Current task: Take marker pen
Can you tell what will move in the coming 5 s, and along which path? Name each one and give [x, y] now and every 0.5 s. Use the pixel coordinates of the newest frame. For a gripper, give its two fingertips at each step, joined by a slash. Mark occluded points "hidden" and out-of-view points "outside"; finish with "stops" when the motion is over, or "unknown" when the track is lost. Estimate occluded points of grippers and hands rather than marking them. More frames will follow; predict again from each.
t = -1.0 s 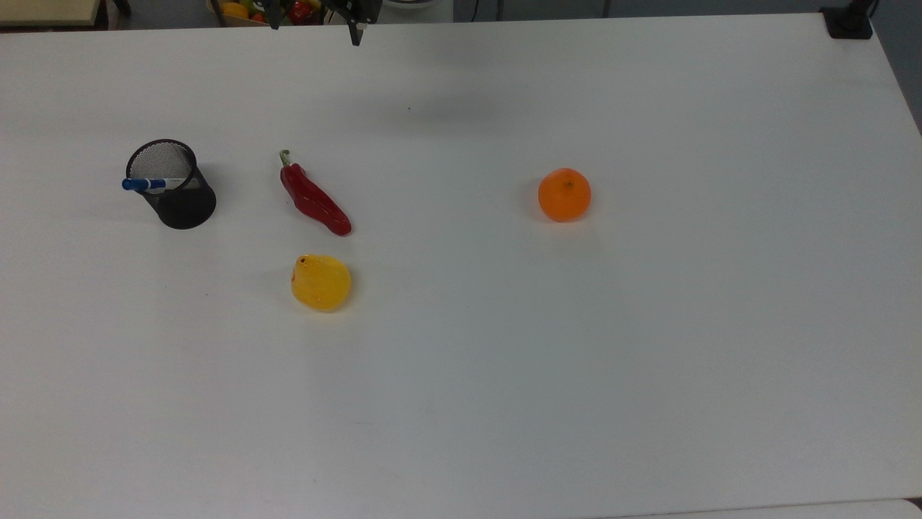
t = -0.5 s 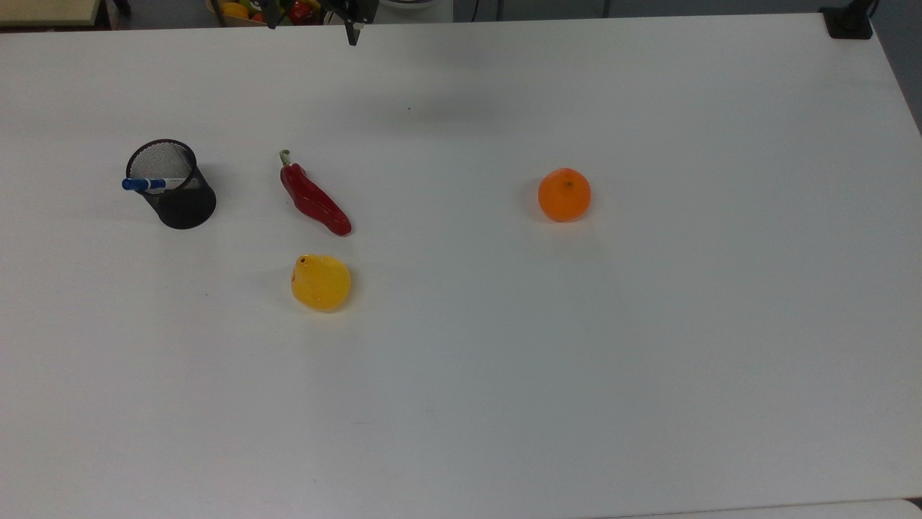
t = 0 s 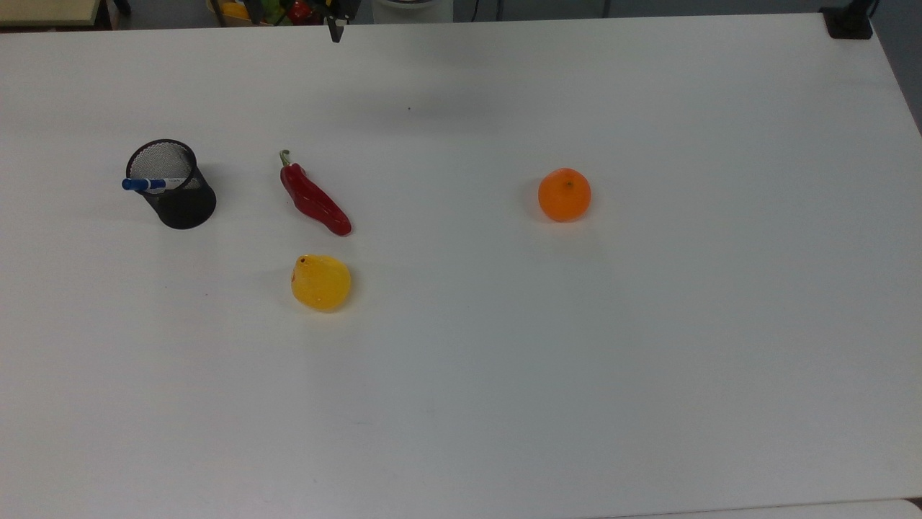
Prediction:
blue and white marker pen: [160, 185] [160, 185] [160, 185] [160, 185] [160, 184] [160, 182] [157, 179] [144, 172] [128, 147] [183, 133] [305, 126]
gripper: [261, 19]/[334, 35] [200, 30]/[271, 52] [101, 96]/[164, 127] [89, 133]/[145, 165] [97, 159]/[136, 183] [105, 177]/[126, 192] [116, 185]/[125, 190] [101, 176]/[110, 182] [50, 134]/[60, 141] [162, 141]/[173, 145] [309, 148]/[321, 151]

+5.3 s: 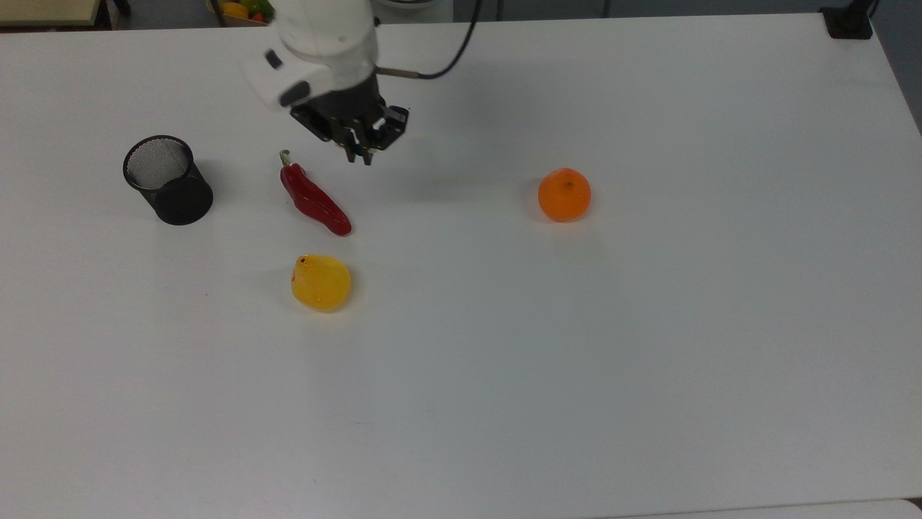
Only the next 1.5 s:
blue and white marker pen: [373, 123] [408, 138] hidden [418, 167]
gripper: [350, 155]/[362, 157] [404, 178]/[415, 179] [409, 186]/[419, 186] [400, 197]/[436, 199]

